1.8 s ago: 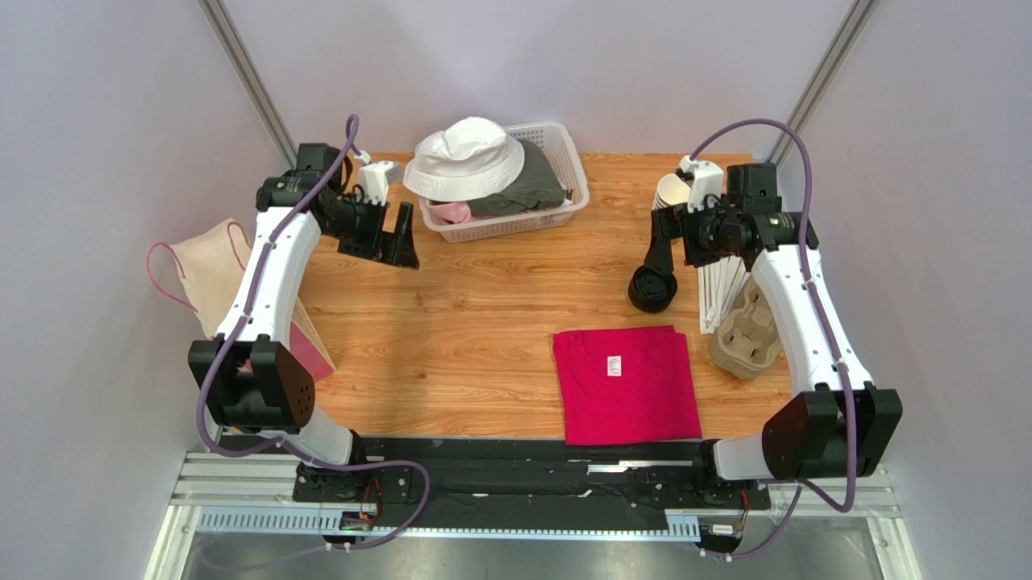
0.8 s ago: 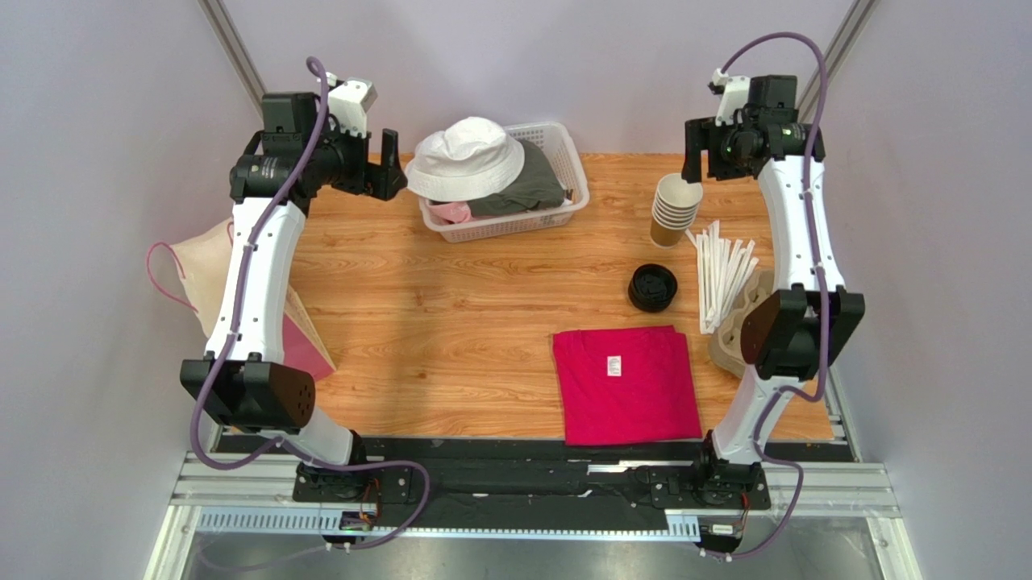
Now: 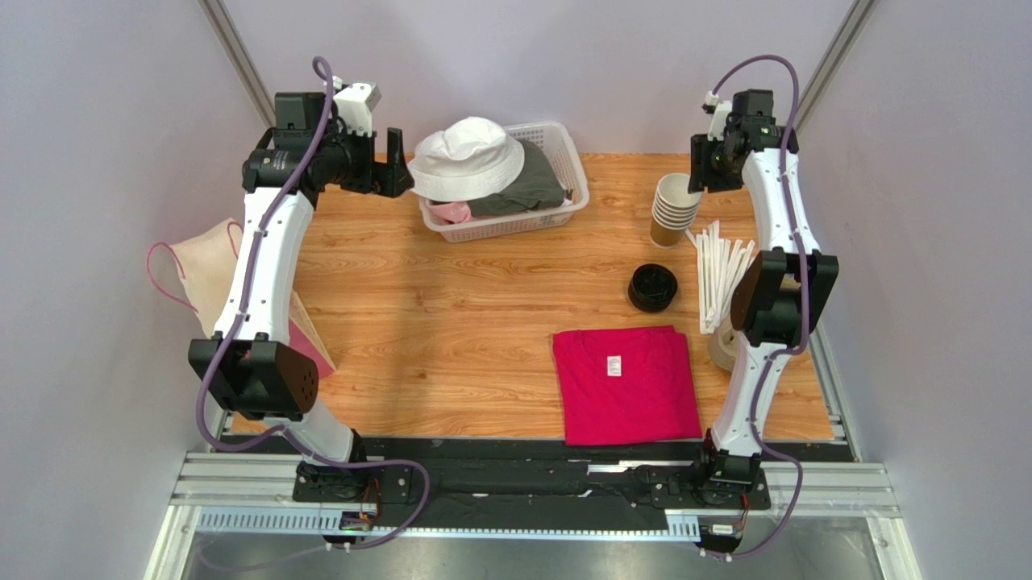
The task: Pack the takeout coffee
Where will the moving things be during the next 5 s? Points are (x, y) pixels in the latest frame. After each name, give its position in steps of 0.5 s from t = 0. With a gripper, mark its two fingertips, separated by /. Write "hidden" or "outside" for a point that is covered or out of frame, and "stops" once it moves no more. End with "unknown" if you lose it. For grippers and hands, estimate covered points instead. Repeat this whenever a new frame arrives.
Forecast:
brown paper cup: (674, 198) (674, 198) (673, 189) (680, 163) (610, 198) (528, 277) (512, 310) stops
robot's left gripper: (372, 174)/(413, 181) (374, 174)/(415, 181) (376, 176)/(416, 182) (382, 172)/(422, 178) (382, 167)/(421, 174) (402, 205)/(434, 212) (411, 239)/(441, 242) (411, 242)/(441, 245) (411, 236)/(441, 245) (429, 221)/(457, 235) (434, 224)/(462, 239)
robot's right gripper: (692, 191)/(709, 190) (699, 192)/(699, 192) (697, 183)/(697, 183) (703, 164)/(703, 164) (661, 150)/(661, 150) (531, 264)/(531, 264) (521, 289)/(521, 289) (524, 298)/(536, 289) (575, 258)/(603, 238) (639, 289)/(655, 279) (643, 298)/(655, 288)

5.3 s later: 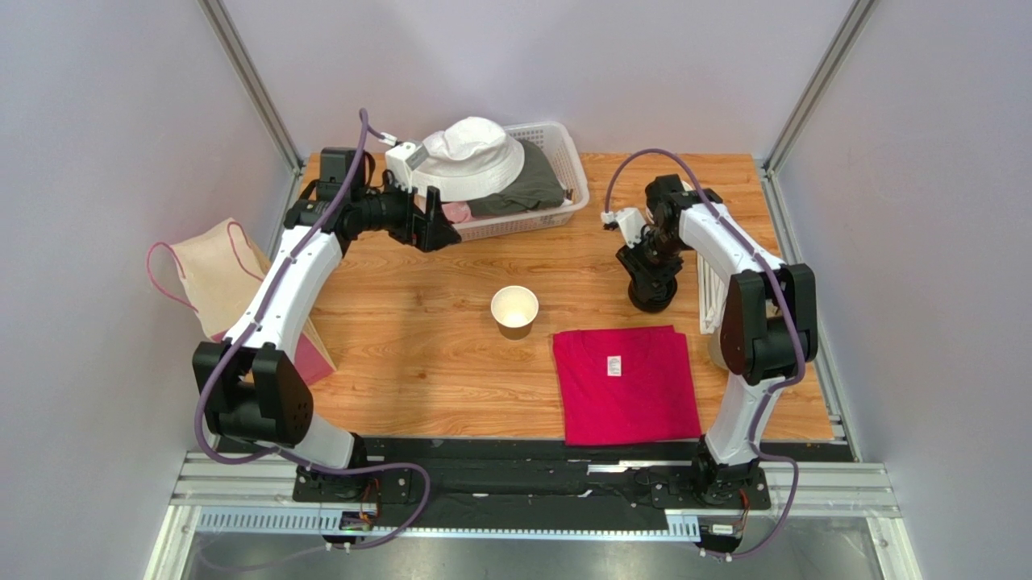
robot's left gripper: (434, 224)/(462, 238) (434, 228)/(462, 241) (434, 227)/(462, 240) (434, 227)/(462, 240) (466, 227)/(488, 234) (569, 251)/(580, 249) (613, 268)/(617, 264) (632, 274)/(633, 273) stops
robot's right gripper: (643, 299)/(652, 291) (646, 298)/(650, 294) (645, 296)/(649, 292) (647, 288)/(647, 288) (648, 284)/(648, 284) (645, 273)/(645, 273) (646, 278)/(646, 278) stops

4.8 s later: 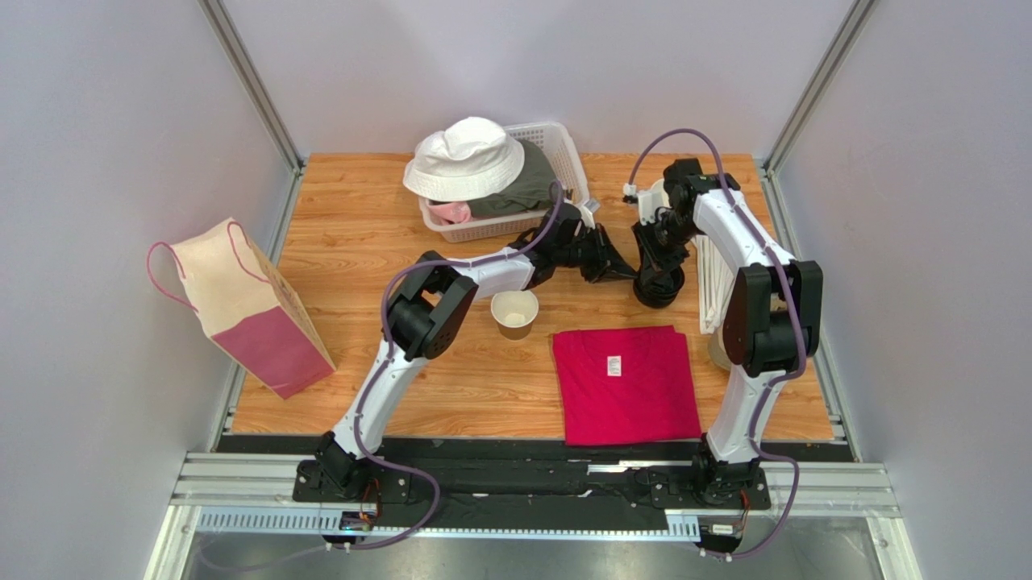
black plastic lid: (661, 279) (662, 278) (664, 254) (643, 213) (579, 227) (545, 254) (533, 274) (520, 290) (513, 295) (515, 260) (521, 225)
robot's left gripper: (638, 275)/(638, 275) (633, 278)/(633, 278) (629, 275)/(634, 271) (558, 186)/(580, 185) (499, 204)/(506, 255) (515, 264)/(506, 310) (518, 258)/(507, 302) (519, 271)/(503, 303) (509, 297)/(503, 304) (507, 287)/(505, 297) (519, 227)/(521, 230)
robot's right gripper: (644, 282)/(644, 282) (644, 281)/(644, 281) (648, 274)/(648, 274) (641, 210)/(641, 210) (575, 235)/(575, 235) (541, 271)/(541, 271) (531, 293)/(531, 293) (519, 309)/(519, 309) (513, 313)/(513, 313) (552, 241)/(563, 218) (578, 197)/(596, 167)

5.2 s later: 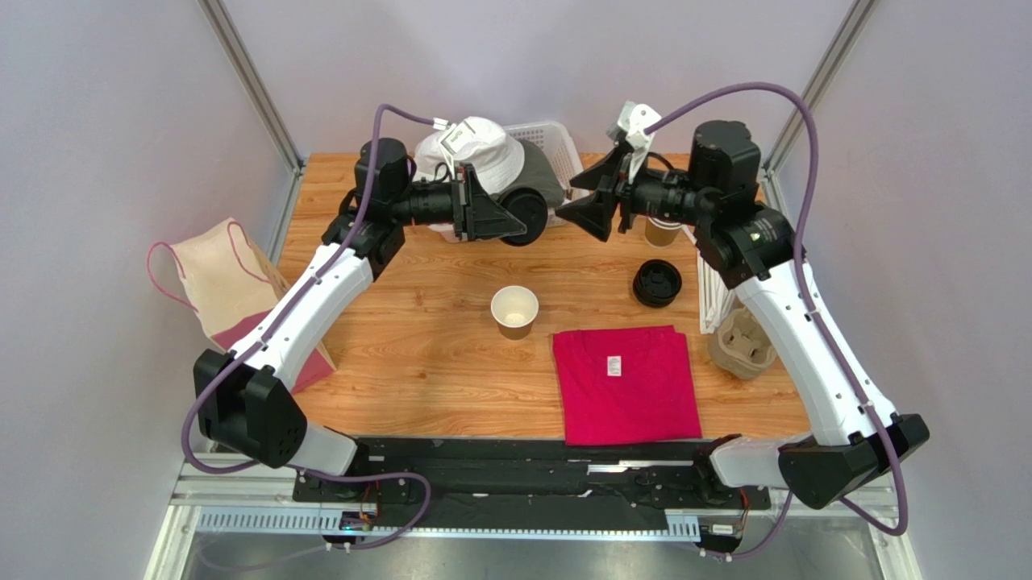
black plastic lid: (522, 216) (528, 218) (531, 223) (533, 227) (535, 251) (527, 289) (517, 301) (513, 304) stops
robot's left gripper: (524, 224)/(526, 227) (531, 231)/(531, 234) (534, 234)/(535, 236) (534, 233)/(535, 239) (450, 222)/(476, 236) (438, 268)/(466, 280) (458, 285)/(479, 288) (461, 286)/(480, 288) (461, 286)/(480, 287) (464, 289)/(479, 290) (475, 296)/(483, 295)
robot's right gripper: (557, 209)/(570, 182) (547, 218)/(556, 194) (546, 216)/(550, 202) (546, 207)/(546, 207) (551, 226)/(551, 226) (534, 274)/(534, 274) (525, 286)/(525, 286) stops

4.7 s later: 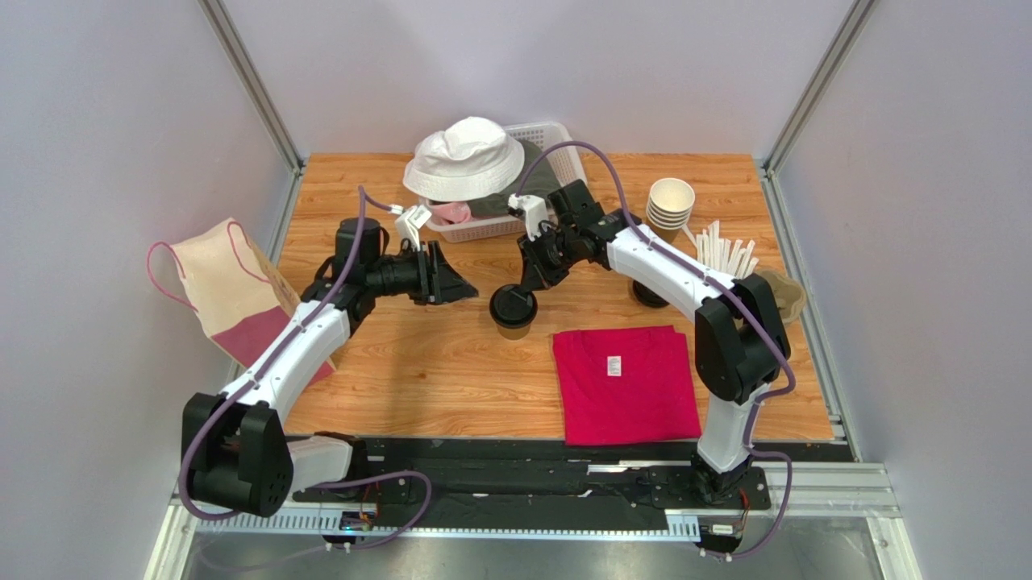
robot's left gripper: (468, 291)/(478, 292) (477, 297)/(484, 297) (478, 297)/(484, 296) (514, 303)/(514, 303) (514, 299)/(514, 299) (512, 302)/(512, 302) (511, 303)/(511, 303) (510, 304)/(510, 304) (511, 302)/(511, 302) (509, 291)/(509, 291) (485, 318)/(502, 312)
robot's right gripper: (522, 290)/(522, 290) (518, 294)/(527, 287) (515, 283)/(527, 274) (514, 296)/(514, 296) (514, 309)/(514, 309) (518, 308)/(518, 308) (519, 308)/(519, 308) (519, 308)/(519, 308) (519, 306)/(519, 306) (526, 305)/(526, 305) (534, 284)/(547, 288)

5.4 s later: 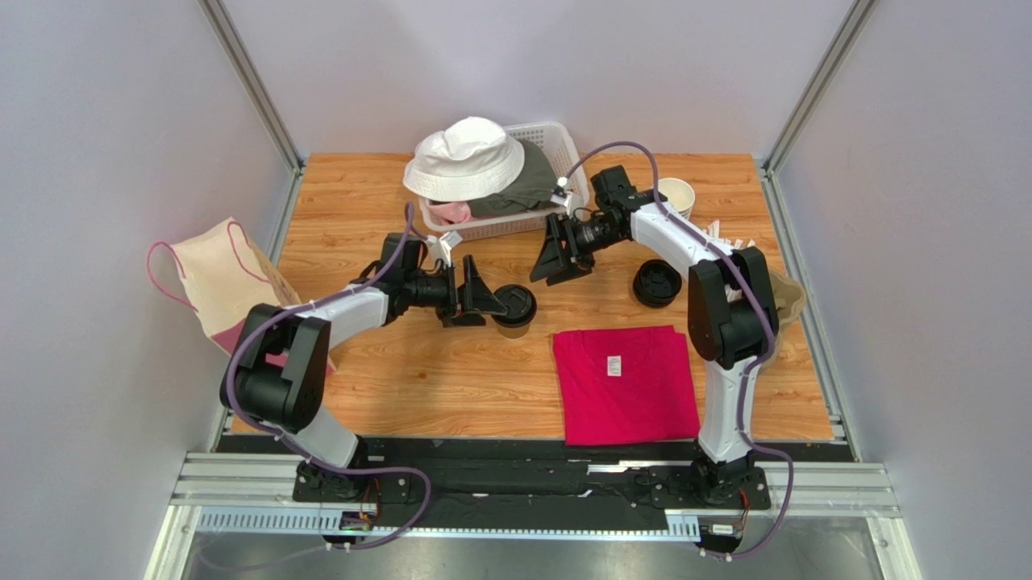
robot's left gripper: (486, 321)/(505, 310) (493, 300)/(511, 287) (485, 288)/(502, 271) (467, 309)/(483, 287) (478, 298)/(492, 273) (503, 267)/(516, 244) (482, 250)/(482, 249) (503, 290)/(503, 290) (502, 302)/(502, 302) stops
robot's right gripper: (531, 279)/(546, 283) (522, 302)/(538, 307) (515, 313)/(530, 318) (501, 312)/(516, 319) (534, 310)/(550, 318) (546, 312)/(562, 318) (522, 276)/(528, 279) (503, 291)/(504, 292) (507, 299)/(508, 300) stops

